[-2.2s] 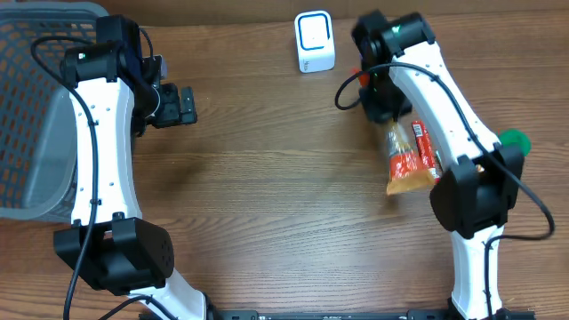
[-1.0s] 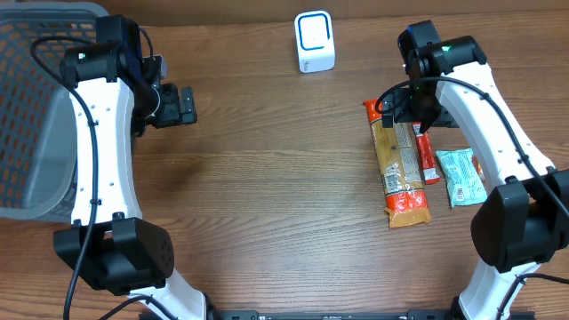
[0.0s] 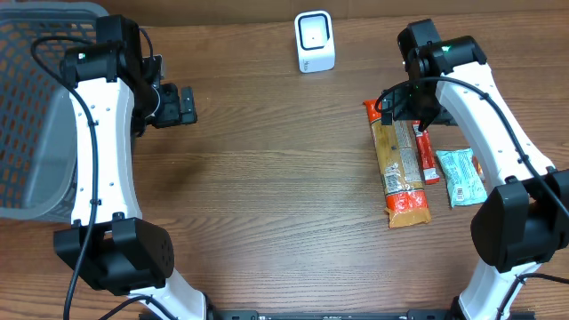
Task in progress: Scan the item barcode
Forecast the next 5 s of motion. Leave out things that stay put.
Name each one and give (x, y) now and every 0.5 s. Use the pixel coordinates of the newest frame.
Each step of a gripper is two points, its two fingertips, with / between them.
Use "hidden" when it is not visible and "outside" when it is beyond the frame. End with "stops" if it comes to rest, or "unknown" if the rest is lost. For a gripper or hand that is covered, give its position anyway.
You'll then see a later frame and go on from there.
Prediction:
robot's right gripper: (391, 120)/(437, 120) (397, 109)/(446, 110) (432, 92)/(493, 96) (471, 111)/(540, 117) (561, 168)/outside (526, 182)/outside (465, 170)/(514, 165) (442, 177)/(486, 179) (440, 179)/(487, 178) stops

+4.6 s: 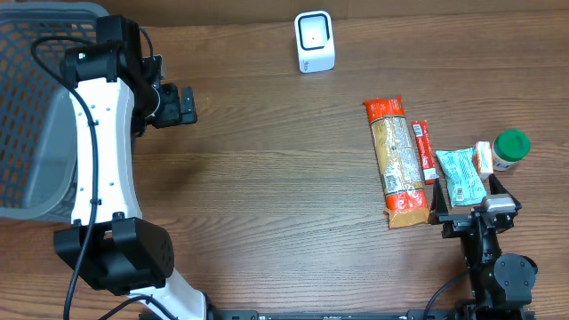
robot's left gripper: (146, 127)/(192, 117) (146, 127)/(192, 117) (146, 127)/(192, 117) (109, 124)/(167, 113) (118, 194)/(177, 183) (100, 160)/(168, 156) (136, 176)/(187, 174) (157, 189)/(196, 177) (164, 193)/(209, 186) stops

